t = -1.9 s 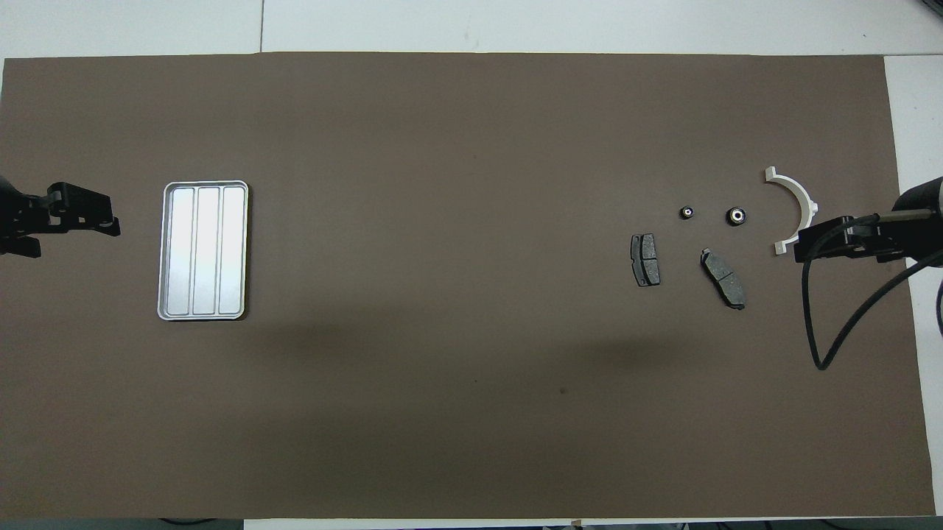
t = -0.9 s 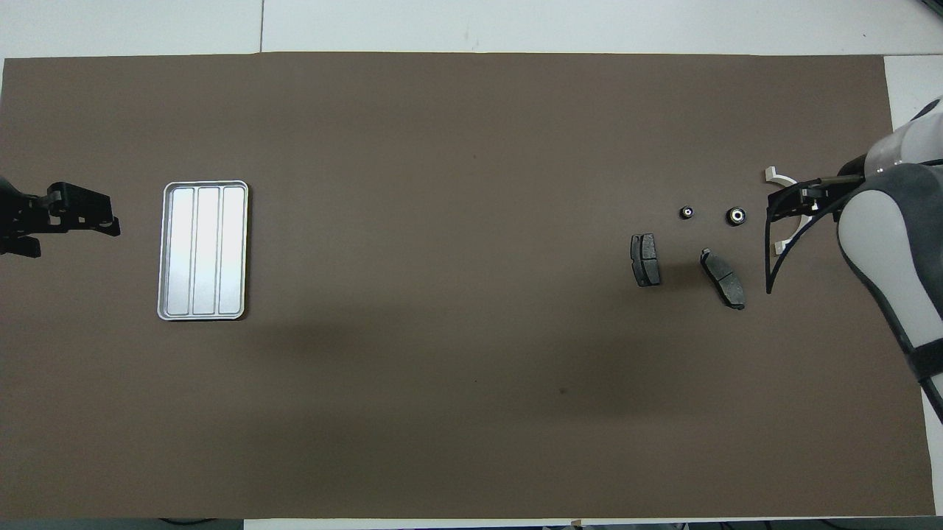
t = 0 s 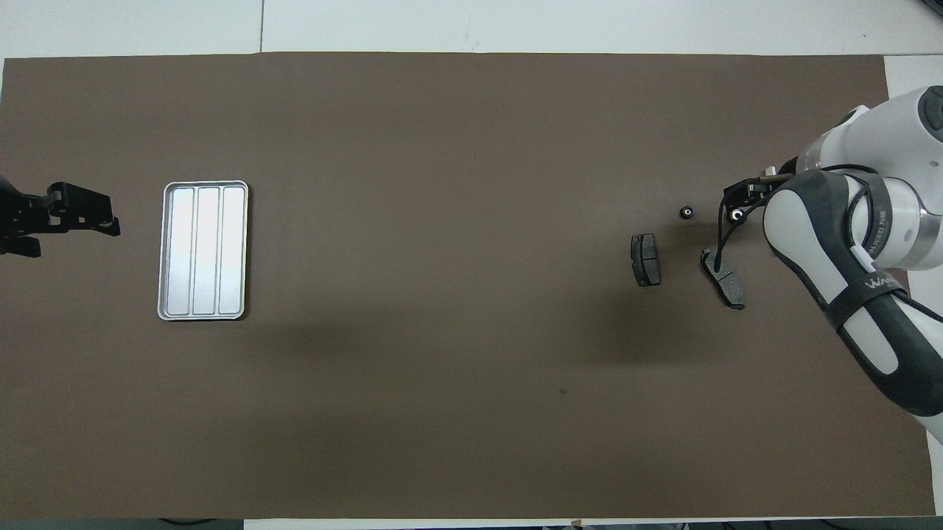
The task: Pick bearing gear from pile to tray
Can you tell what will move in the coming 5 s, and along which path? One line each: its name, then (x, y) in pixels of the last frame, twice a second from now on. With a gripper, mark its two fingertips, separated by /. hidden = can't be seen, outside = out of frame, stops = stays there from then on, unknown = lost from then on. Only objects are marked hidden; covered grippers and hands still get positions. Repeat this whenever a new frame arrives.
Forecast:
robot's left gripper: (109, 226)/(34, 246) (109, 226)/(34, 246) (109, 226)/(34, 246) (109, 227)/(33, 248) (109, 228)/(34, 249) (105, 229)/(30, 250) (106, 230)/(30, 251) (111, 237)/(37, 258) (121, 246)/(48, 269) stops
robot's right gripper: (785, 202)/(731, 204) (770, 206)/(719, 208) (768, 214)/(718, 217) (757, 221)/(720, 223) (745, 218)/(728, 219) (708, 193)/(687, 192) (523, 234)/(502, 230) (470, 244)/(451, 239) (452, 243)/(434, 239) (457, 248)/(439, 244) (458, 255)/(441, 250)

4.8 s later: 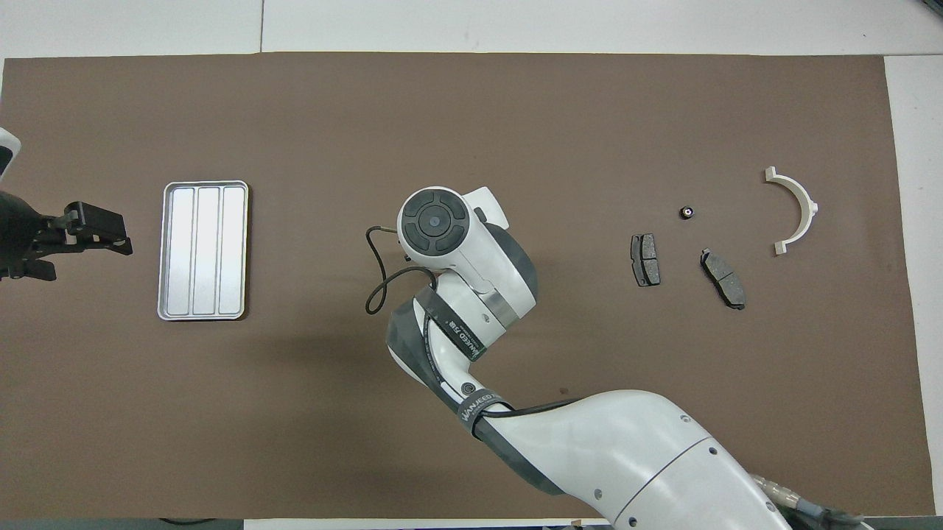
larger black bearing gear: hidden hidden (449, 249) (449, 249) (449, 249) hidden hidden hidden (415, 237) (326, 248) (219, 263)
robot's left gripper: (122, 245)/(49, 270) (130, 242)/(58, 267) (185, 227)/(117, 255) (355, 197)/(300, 231) (453, 188)/(410, 220) (462, 223)/(421, 252) (464, 226)/(424, 256) (457, 235)/(434, 253) (446, 234)/(432, 246) (340, 234)/(322, 246) (209, 255)/(189, 261)
robot's right gripper: (457, 252)/(440, 247) (467, 259)/(437, 248) (543, 206)/(486, 192) (800, 164)/(738, 174) (774, 194)/(721, 205) (743, 196)/(692, 205) (712, 195)/(667, 203) (716, 197)/(671, 204) (711, 203)/(667, 210) (697, 210)/(674, 213) (689, 199)/(675, 200)

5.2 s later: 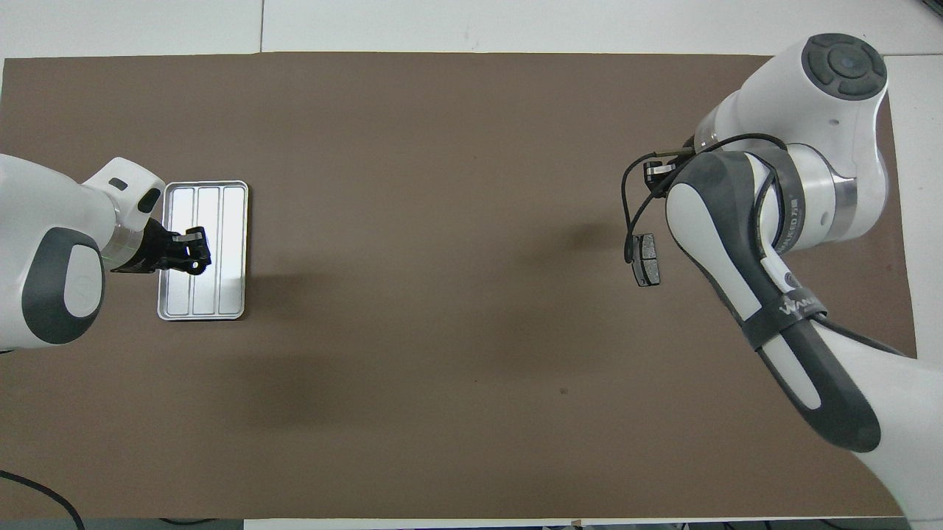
larger black bearing gear: (196, 266) (177, 282) (199, 281) (204, 283) (203, 284) (203, 284) (203, 284) hidden hidden (203, 284) (203, 284)
robot's left gripper: (203, 256)/(183, 262) (184, 272)/(164, 278) (208, 271)/(190, 276) (214, 275)/(196, 279) (211, 276)/(192, 280) (209, 277)/(190, 281) (208, 264)/(181, 270) (278, 233)/(252, 247) (422, 226)/(398, 244) (447, 243)/(426, 259) (459, 261)/(438, 277)
robot's right gripper: (670, 190)/(656, 190) (511, 237)/(496, 235) (458, 261)/(444, 259) (457, 273)/(444, 271) (462, 277)/(450, 274) (512, 247)/(467, 241) (641, 191)/(583, 192) (789, 170)/(725, 174) (894, 222)/(819, 221) outside/(883, 237) outside/(889, 246)

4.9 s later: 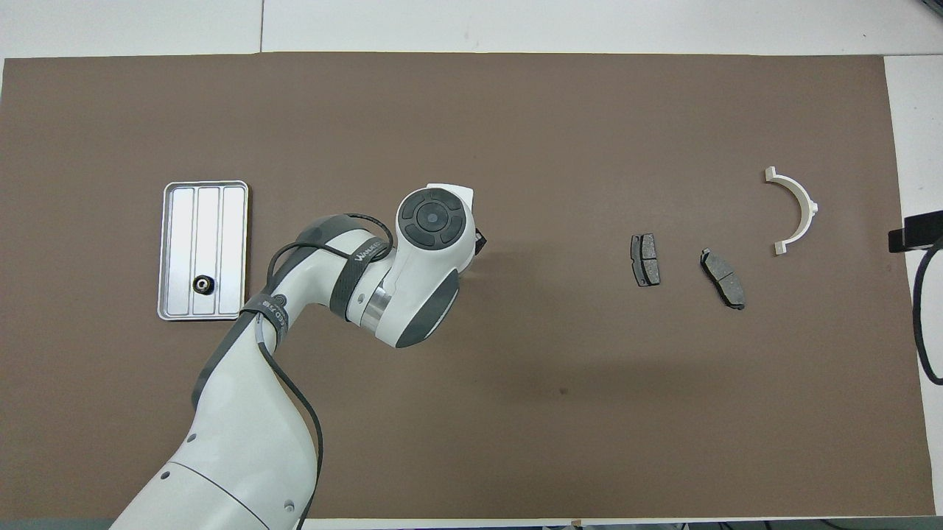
robot's left gripper: (457, 260)/(436, 276) (460, 263)/(439, 279) (454, 272)/(444, 280) (371, 237)/(359, 245) (209, 215)/(196, 221) (203, 208)/(191, 213) (199, 210)/(187, 215) (208, 219)/(196, 224) (215, 217)/(185, 228) (181, 202)/(130, 223) (132, 223)/(69, 248)
robot's right gripper: outside/(899, 240) (940, 287)/(856, 285) outside/(860, 290) outside/(873, 290) outside/(868, 290) stops

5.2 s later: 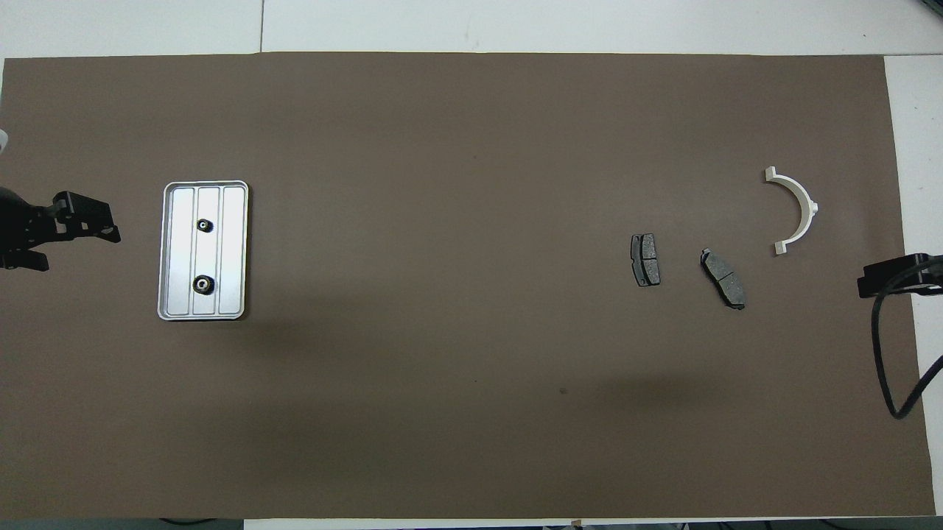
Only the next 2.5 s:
robot's left gripper: (108, 235)/(40, 262) (105, 242)/(34, 267) (86, 226)/(11, 244) stops

